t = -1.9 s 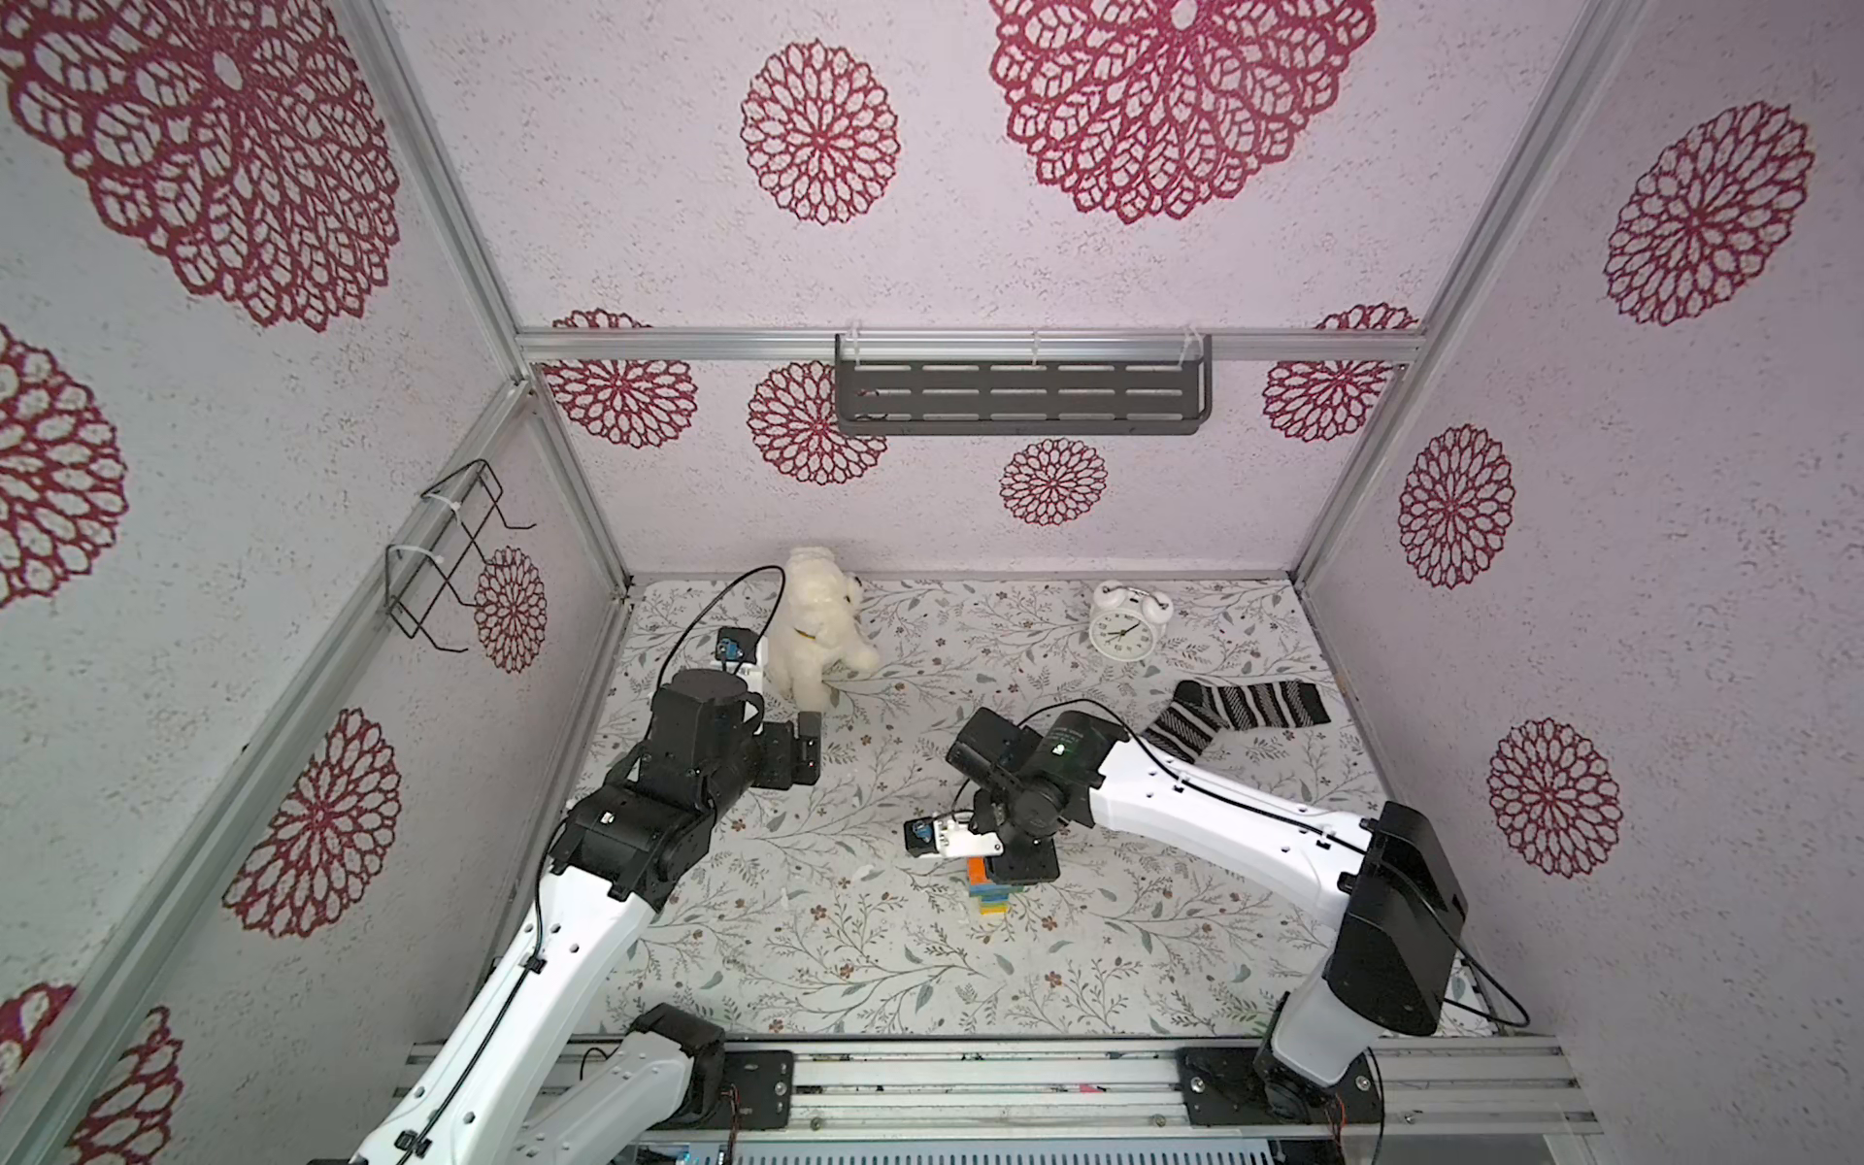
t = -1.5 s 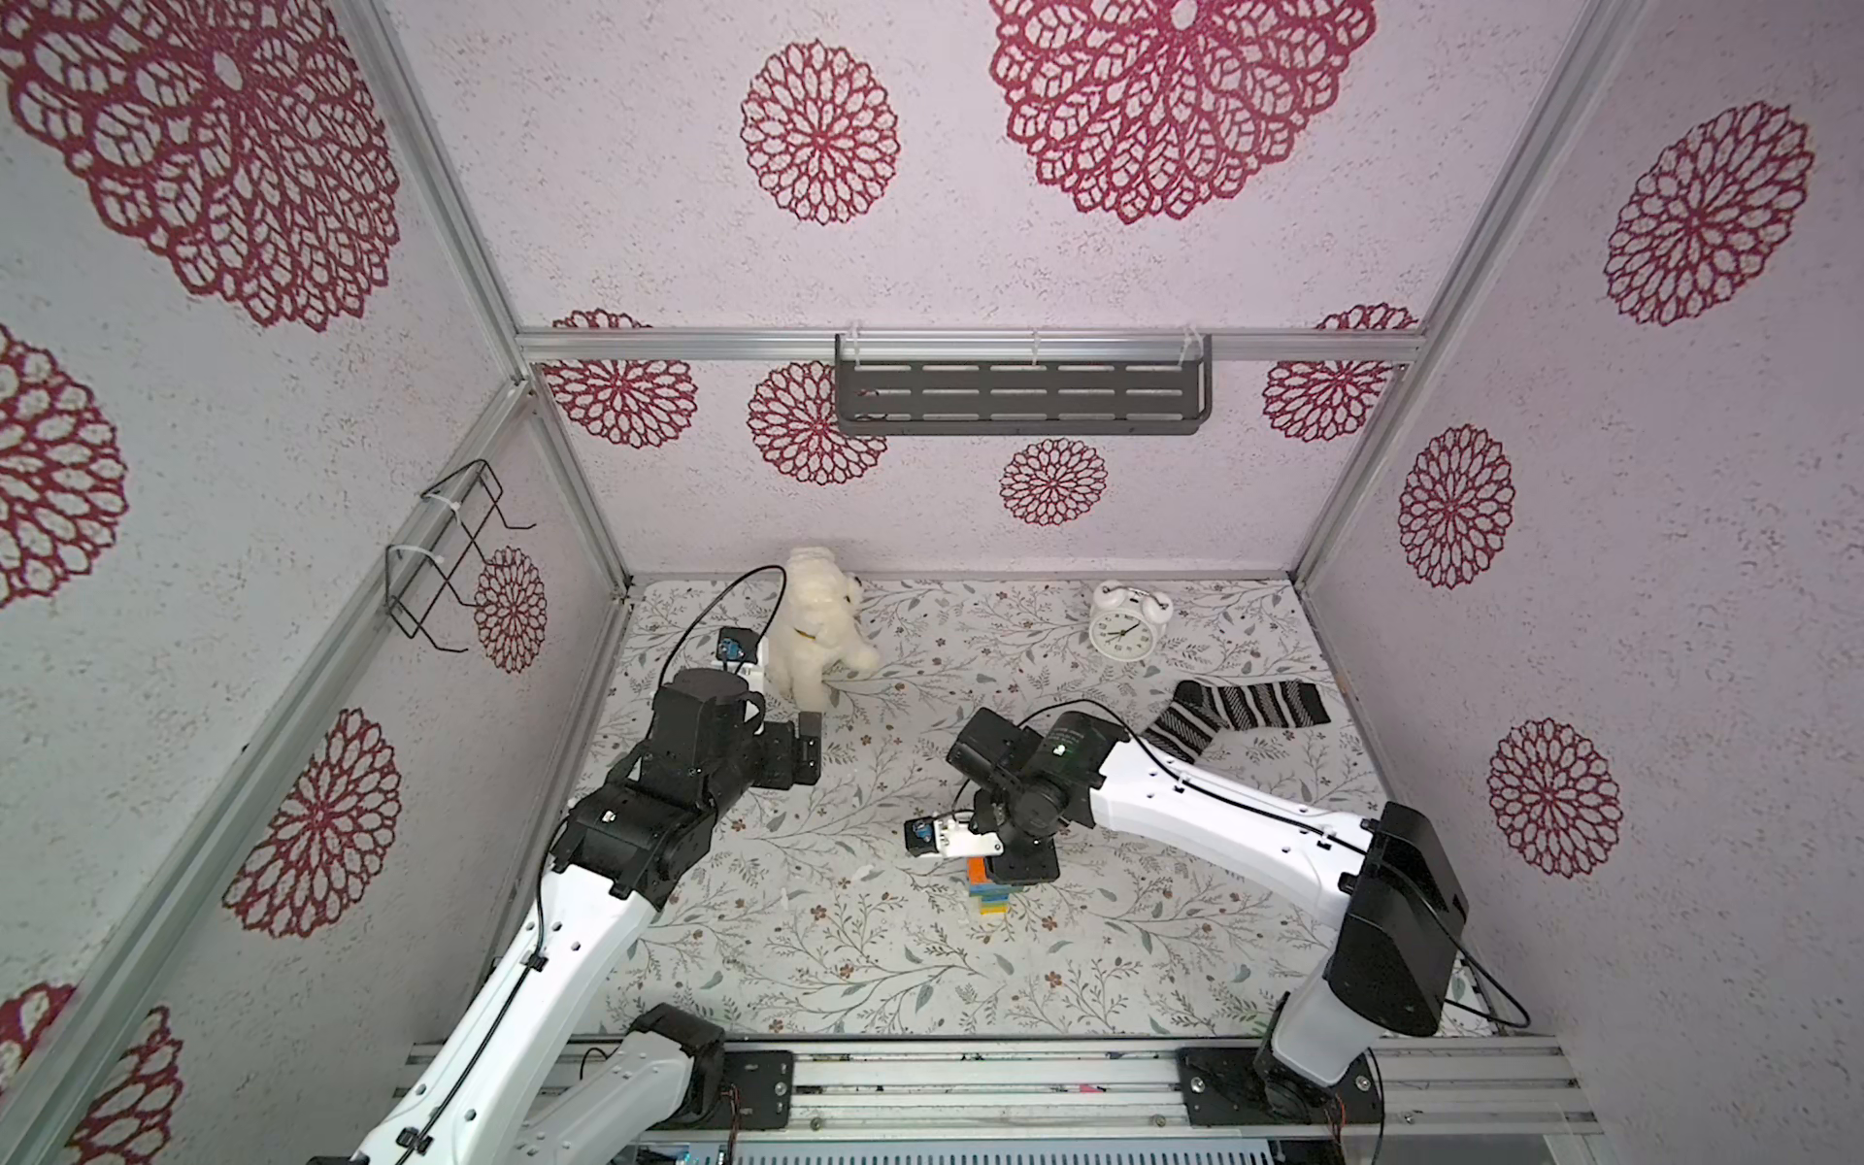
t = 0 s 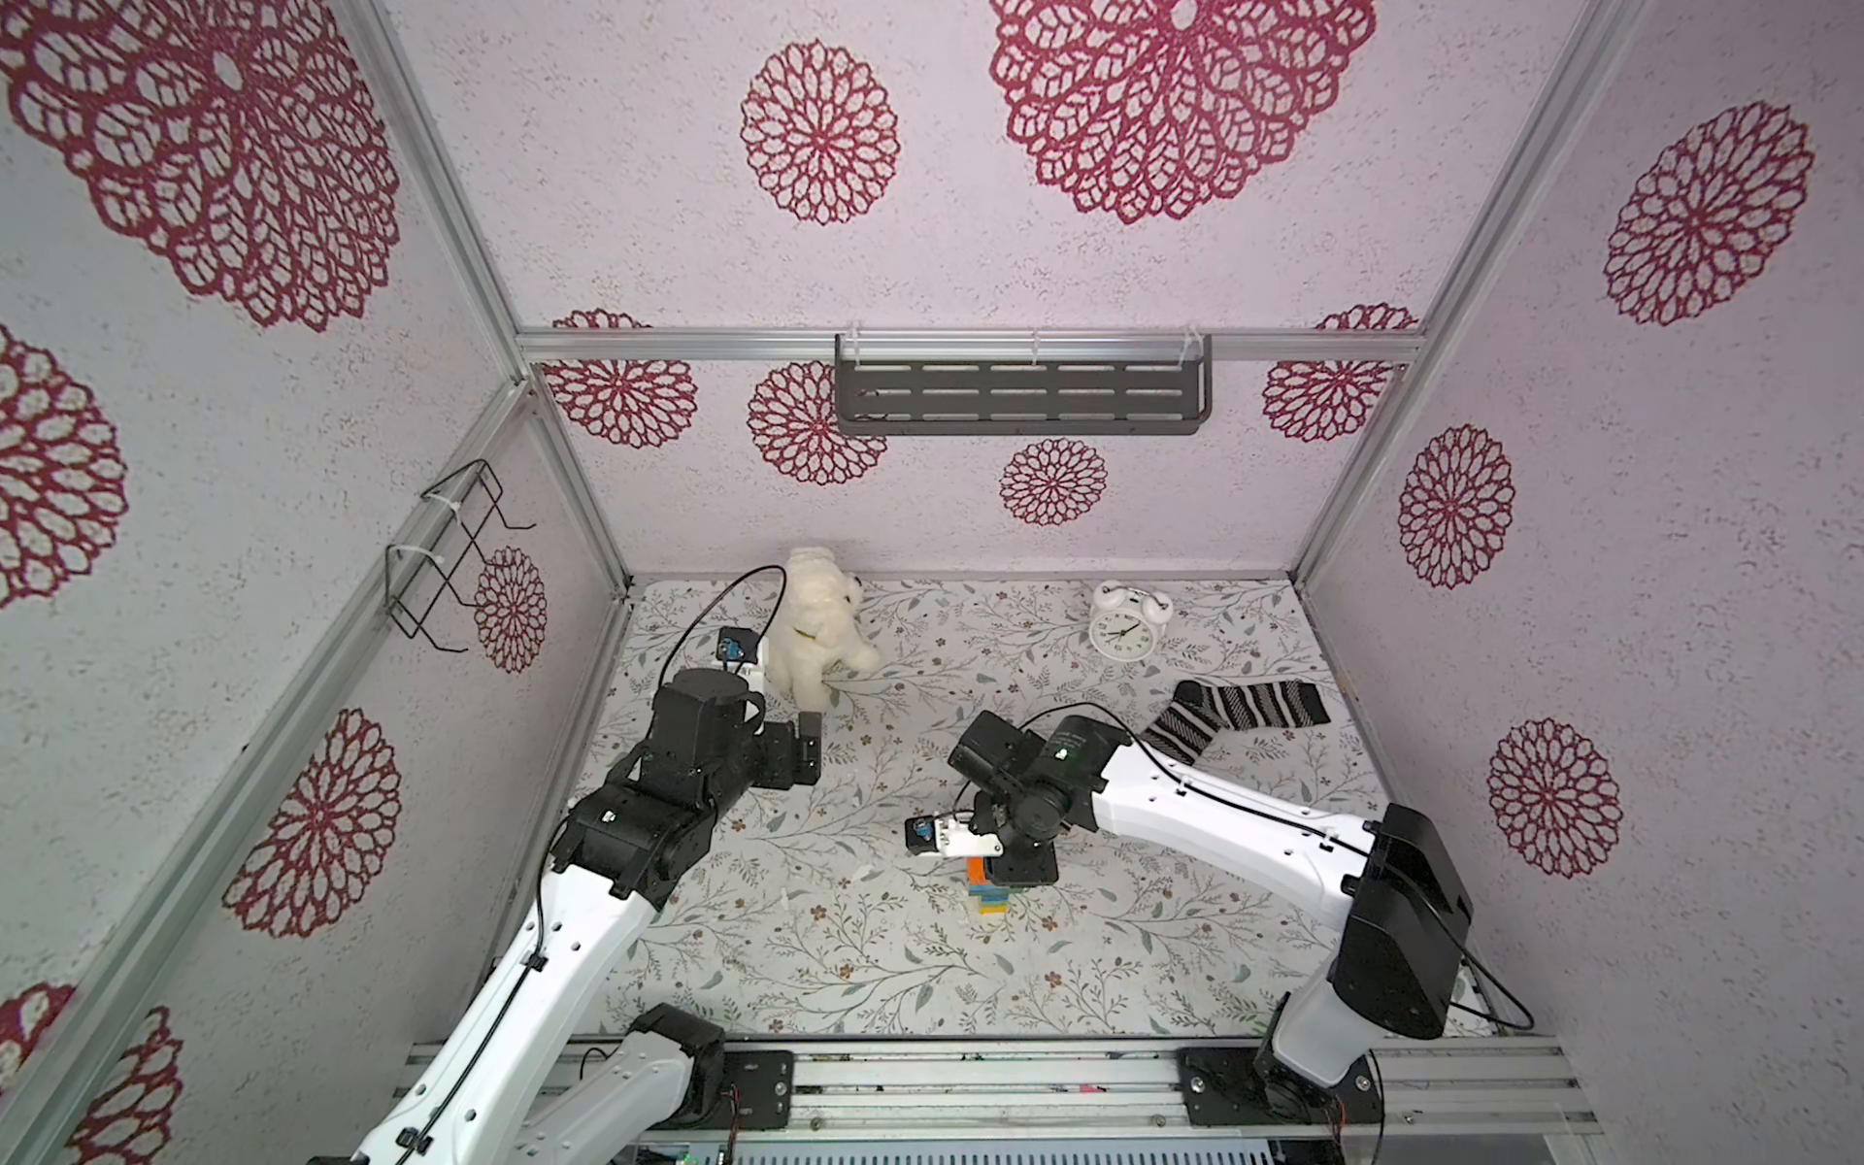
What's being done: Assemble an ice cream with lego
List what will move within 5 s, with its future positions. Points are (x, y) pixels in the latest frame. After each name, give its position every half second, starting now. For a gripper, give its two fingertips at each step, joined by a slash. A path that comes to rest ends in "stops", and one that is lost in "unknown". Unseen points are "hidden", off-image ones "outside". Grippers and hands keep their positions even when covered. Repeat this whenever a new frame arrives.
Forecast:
robot's left gripper: (733, 712)/(817, 719) (733, 712)/(817, 719) (733, 712)/(818, 719) (734, 712)/(818, 719) (734, 712)/(818, 719) (734, 712)/(818, 719) (737, 712)/(820, 720) (749, 711)/(831, 724) (810, 723)/(878, 762) (874, 786)/(921, 854) (886, 787)/(928, 859)
robot's right gripper: (999, 883)/(995, 856) (999, 884)/(995, 857) (999, 884)/(995, 856) (997, 881)/(994, 854) (1014, 910)/(1008, 870) (1013, 911)/(1007, 865) (1007, 902)/(1002, 848) (1013, 888)/(1014, 827) (1026, 897)/(1048, 844) (1024, 893)/(1045, 845) (1036, 908)/(1064, 857)

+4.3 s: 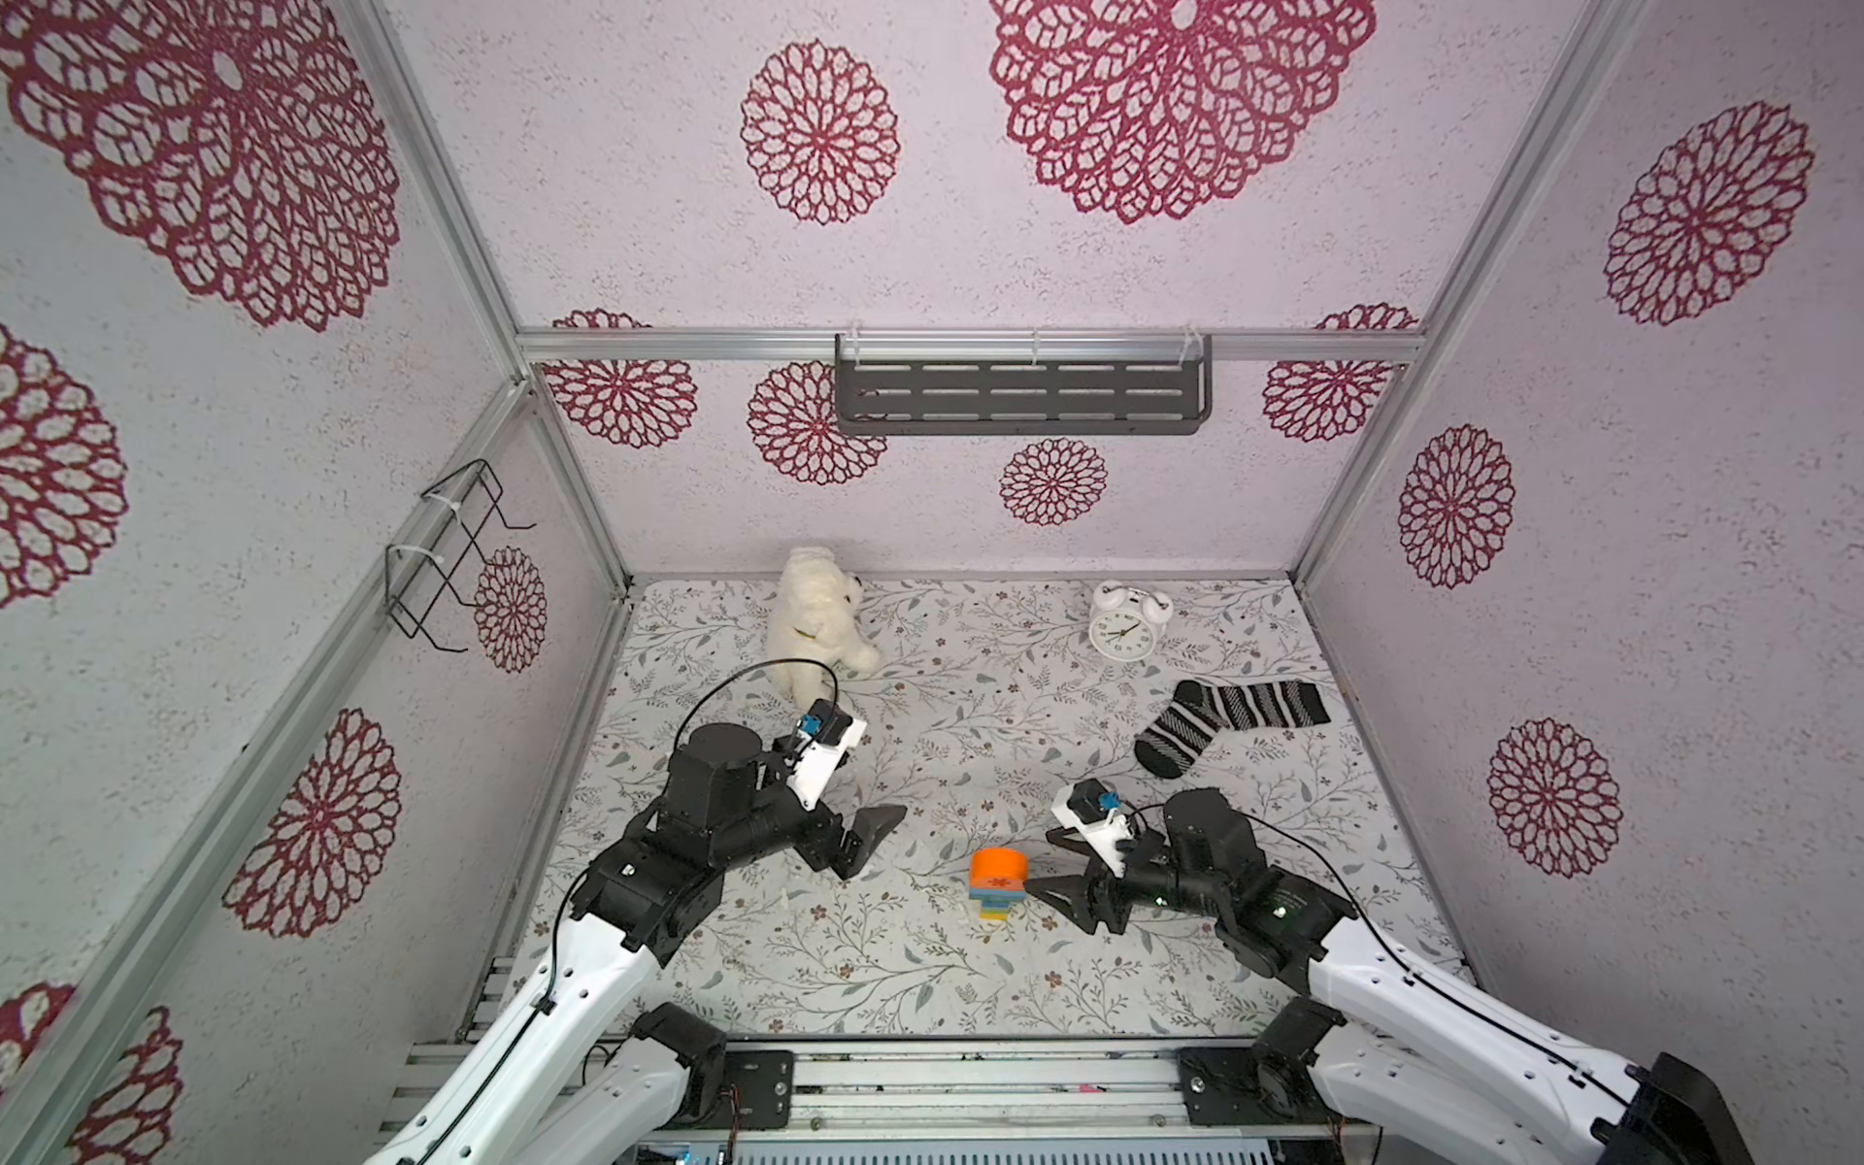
robot's left gripper: (849, 758)/(904, 813) (882, 788)/(925, 861) (871, 763)/(924, 825) (828, 753)/(877, 760) (866, 792)/(869, 792) (893, 801)/(896, 801) stops
robot's right gripper: (1025, 885)/(1046, 838) (1028, 907)/(1054, 854) (1035, 931)/(1066, 881) (1036, 960)/(1061, 935) (1019, 925)/(1041, 910) (1026, 907)/(1049, 894) (1027, 899)/(1049, 887) (1024, 915)/(1046, 901) (1013, 905)/(1035, 892) (1020, 888)/(1043, 877) (1023, 879)/(1049, 866)

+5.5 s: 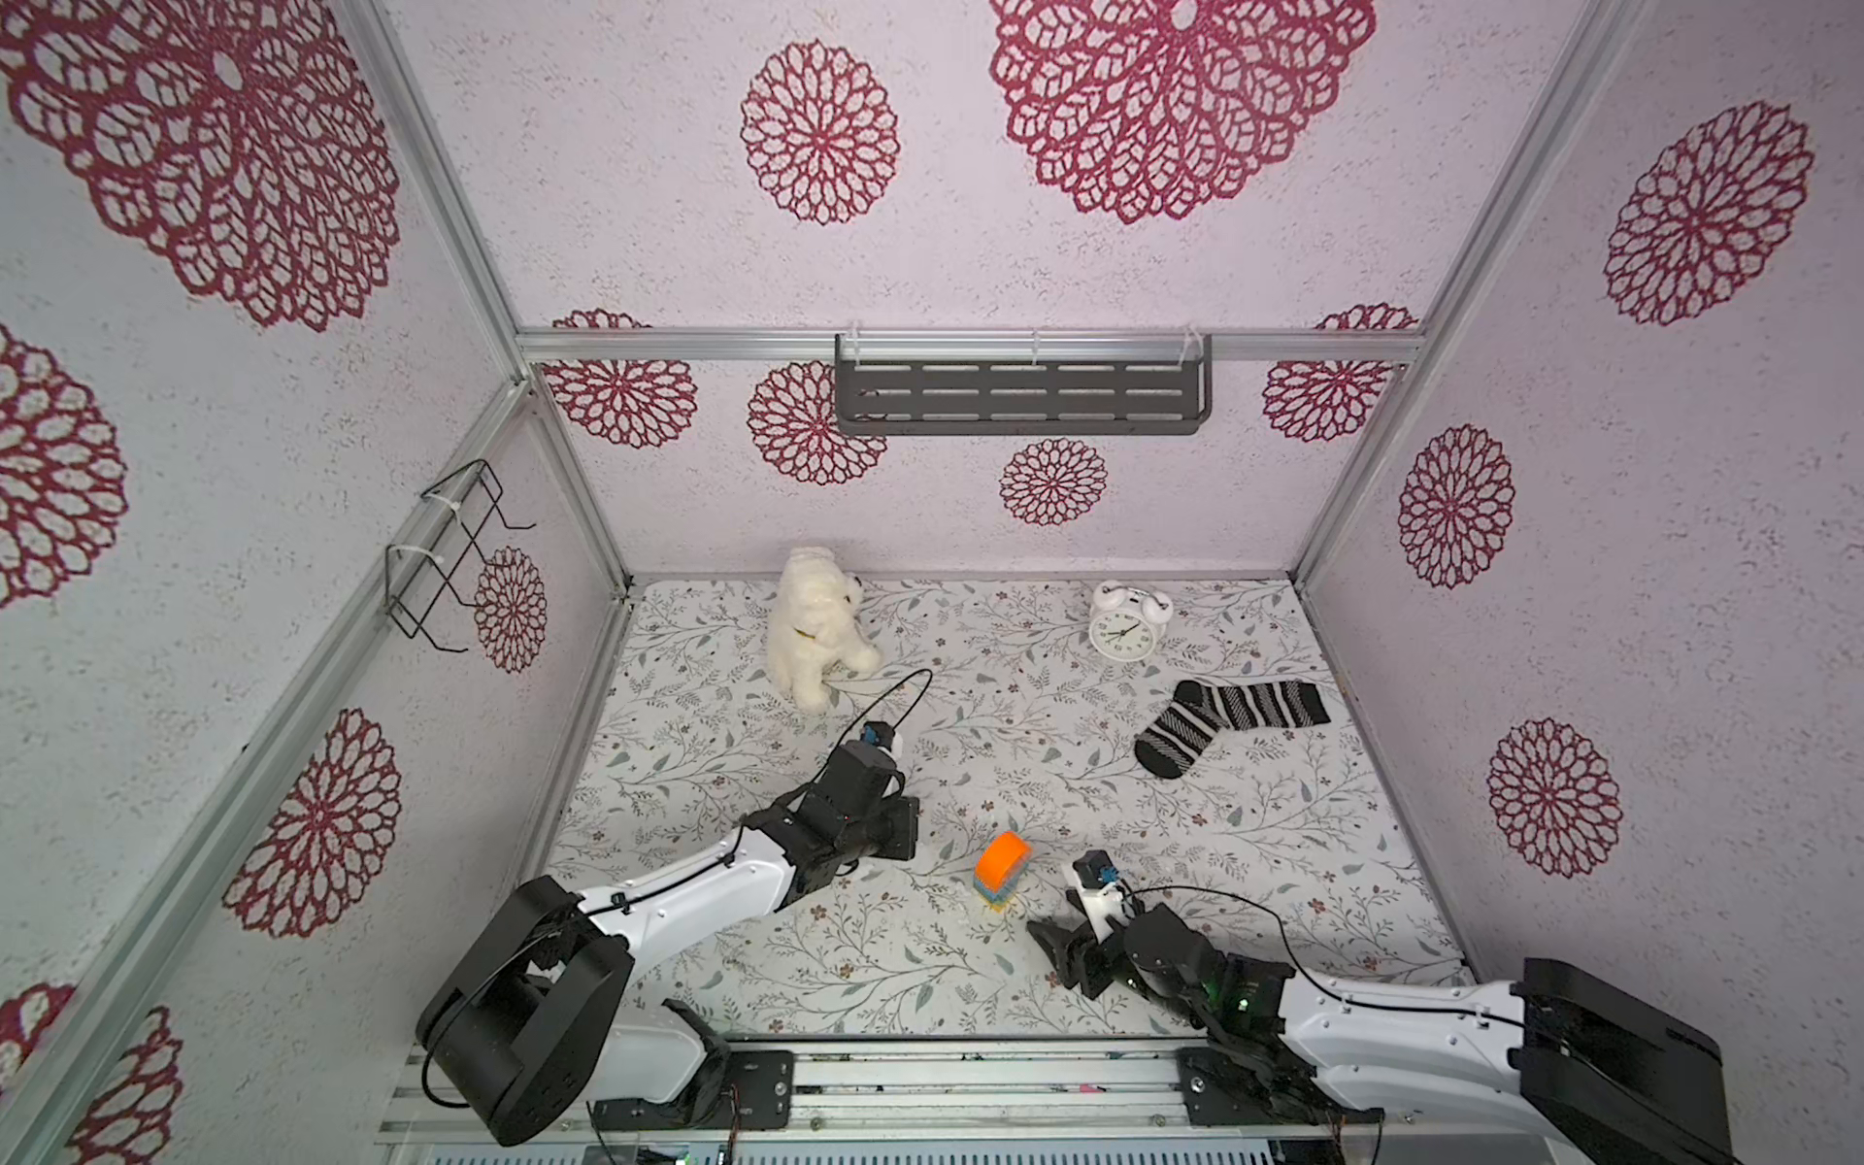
robot's right gripper: (1030, 926)/(1066, 896) (1006, 922)/(1046, 884) (999, 921)/(1041, 882) (994, 919)/(1036, 882) (987, 912)/(1031, 877) (987, 903)/(1030, 870) (994, 904)/(1035, 872) (988, 899)/(1028, 867) (996, 893)/(1019, 874) stops

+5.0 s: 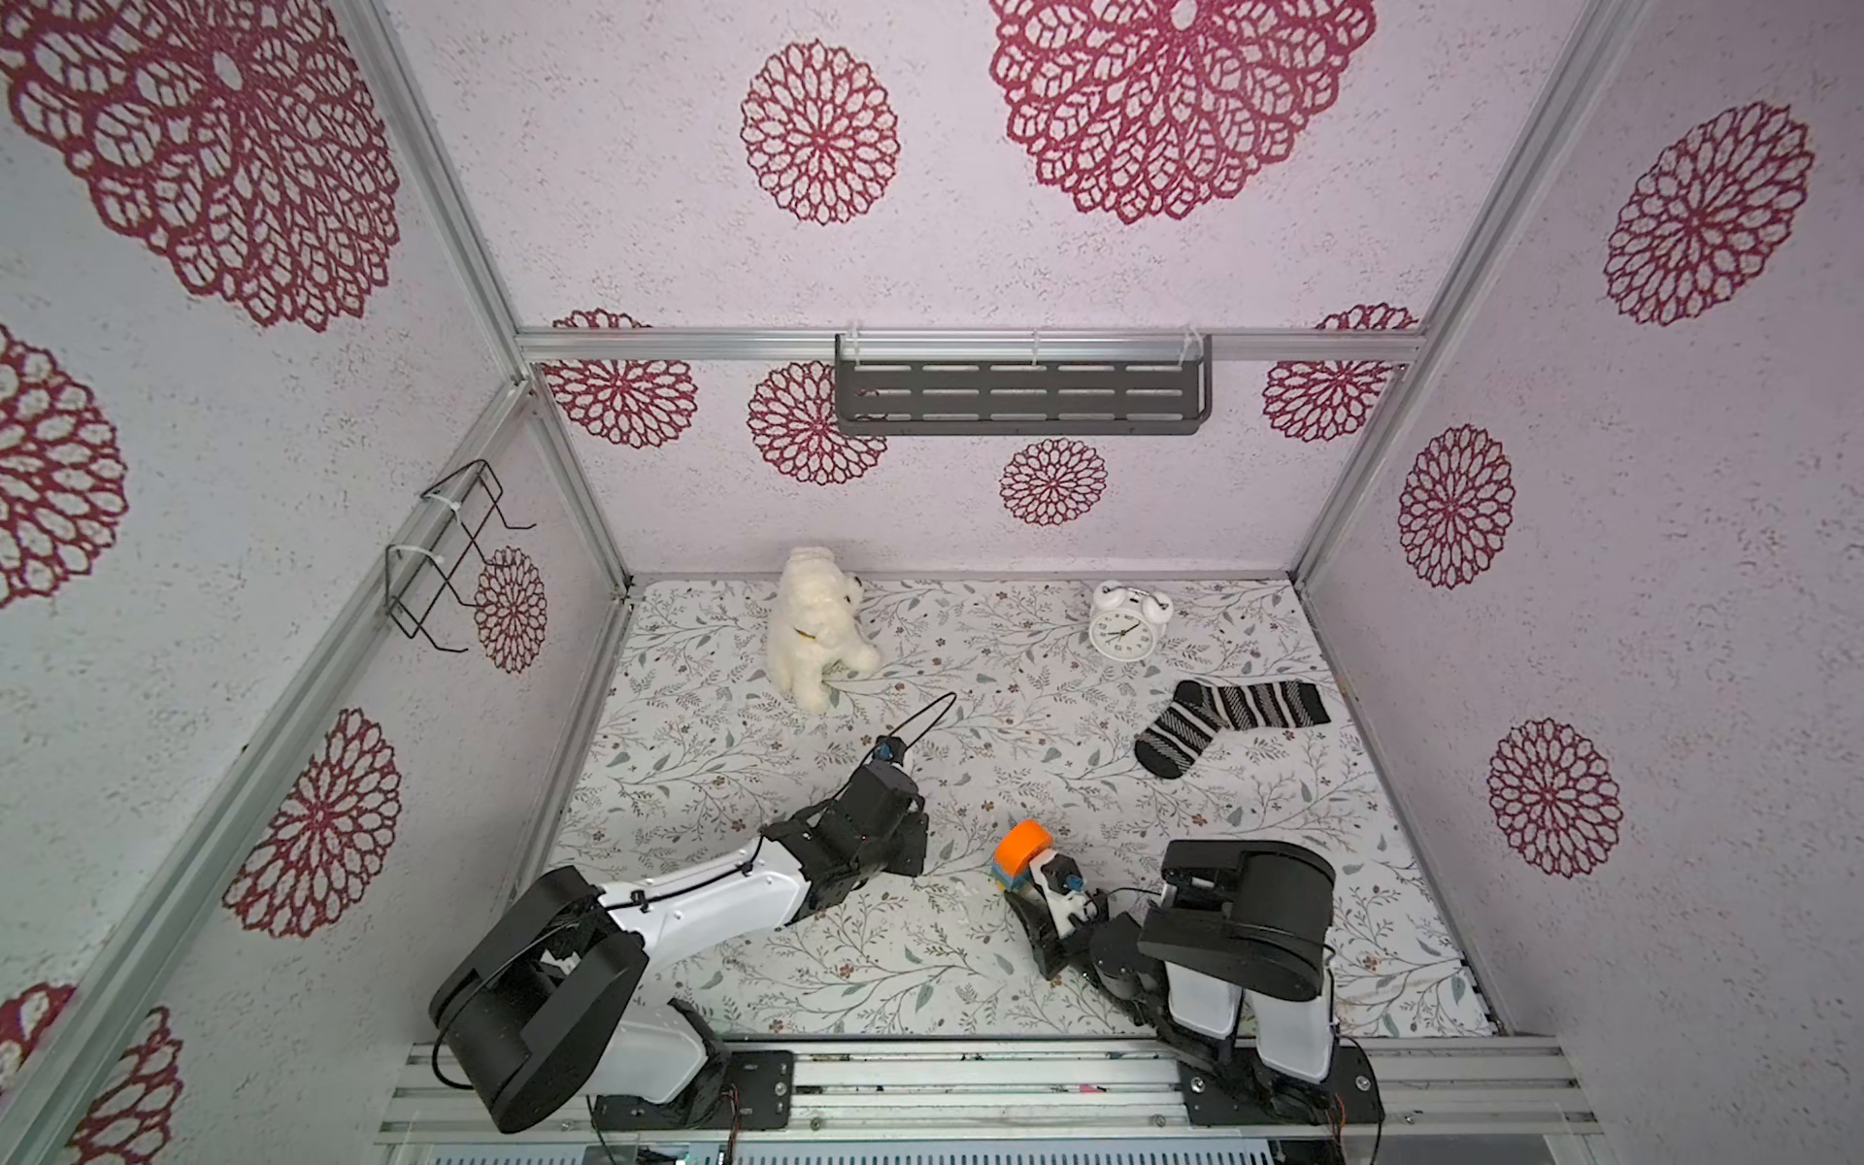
multicolored lego ice cream: (1022, 856) (1013, 839) (1031, 824) (1046, 829) stops
robot's left gripper: (912, 827)/(914, 828) (912, 824)/(914, 824) (912, 823)/(914, 824) (910, 837)/(912, 837) (919, 853)/(921, 853) (931, 867)/(933, 868) (933, 872)/(935, 872) (932, 875)/(934, 876) (934, 884)/(937, 885) (932, 883)/(938, 885) (920, 848)/(928, 851)
robot's right gripper: (1009, 892)/(1028, 878) (1000, 873)/(1020, 859) (1026, 878)/(1049, 866) (1054, 897)/(1078, 888) (1050, 885)/(1075, 877) (1073, 882)/(1097, 875) (1069, 867)/(1092, 858) (1069, 862)/(1091, 852) (1071, 872)/(1099, 858) (1052, 858)/(1098, 836) (1046, 778)/(1099, 757)

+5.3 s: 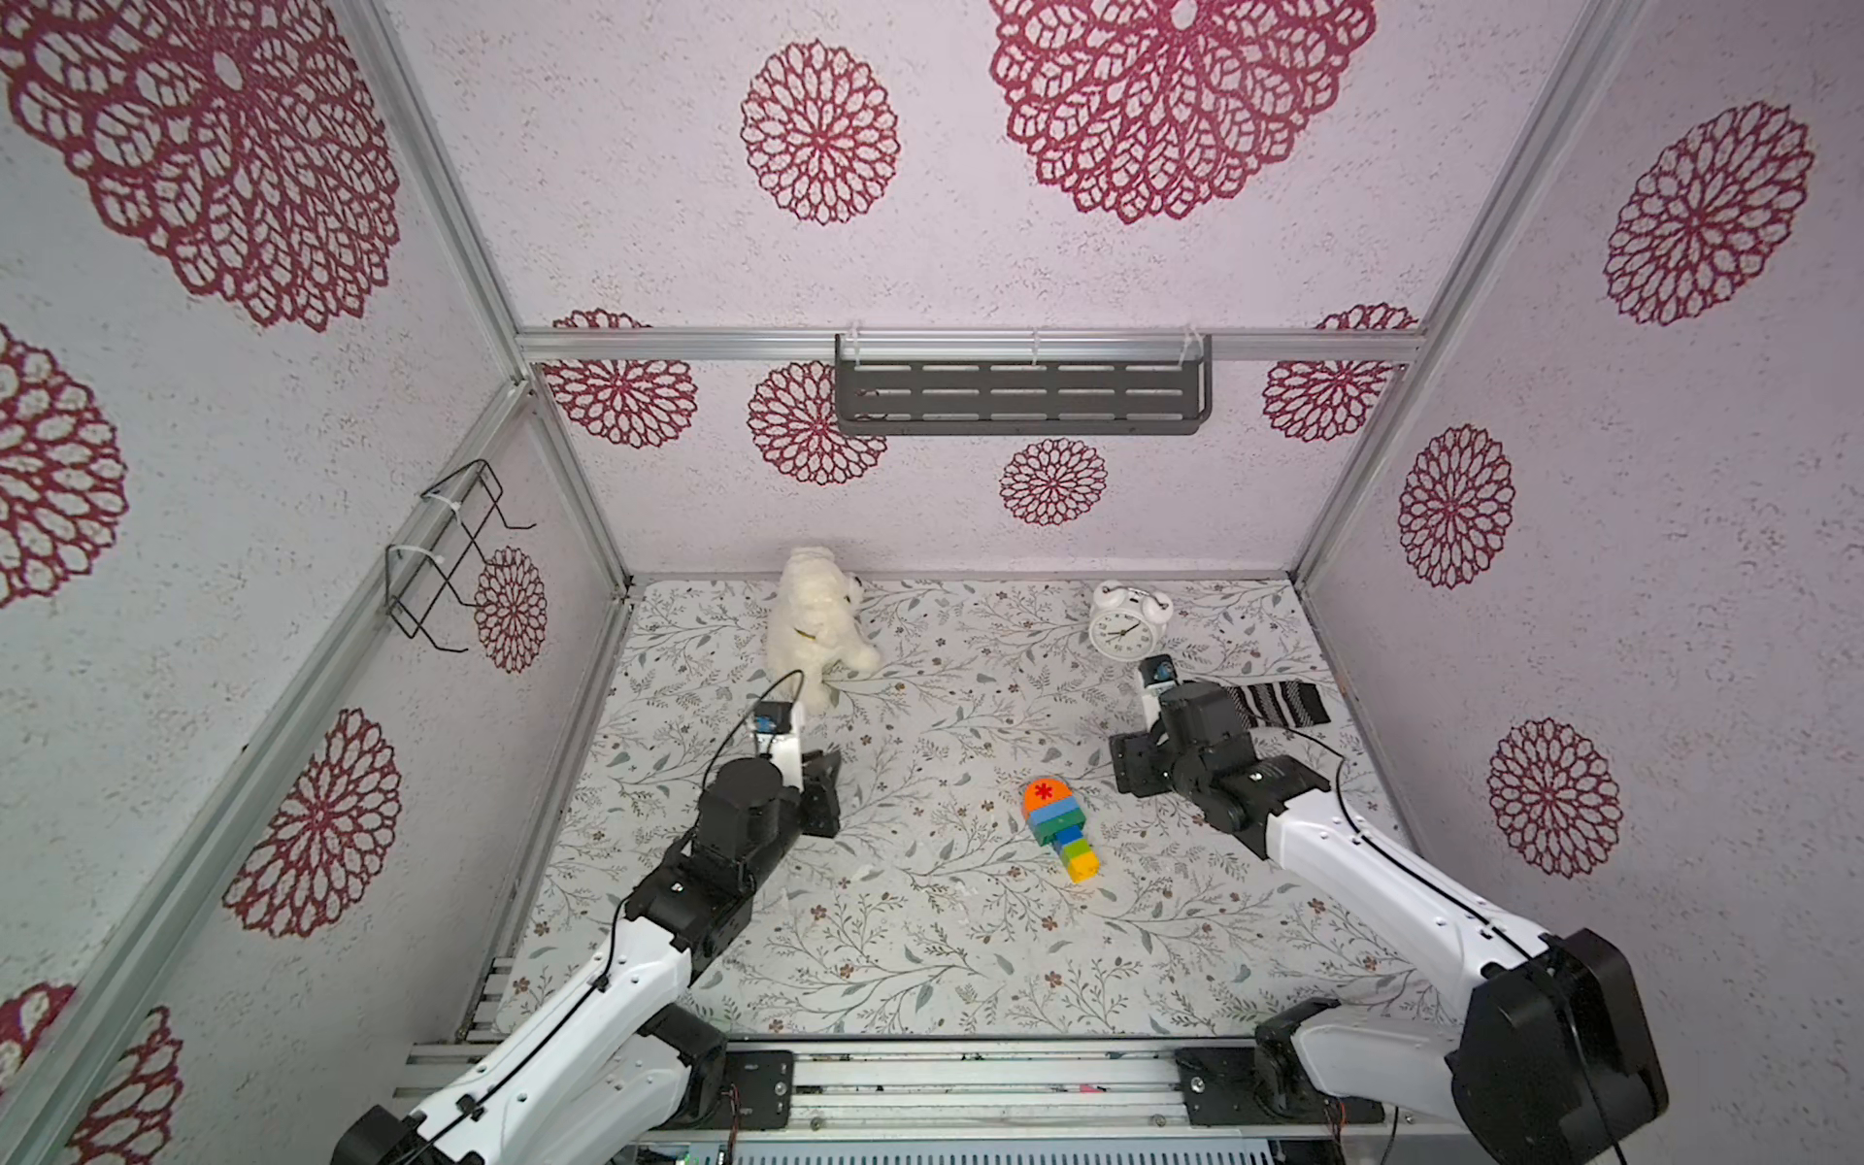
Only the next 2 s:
robot's left gripper: (823, 757)/(841, 758) (609, 784)/(662, 756) (617, 762)/(669, 741) (666, 722)/(736, 714) (663, 721)/(733, 712)
robot's right gripper: (1110, 748)/(1167, 735) (1193, 747)/(1255, 745) (1178, 754)/(1239, 746) (1179, 731)/(1250, 724) (1181, 733)/(1253, 729)

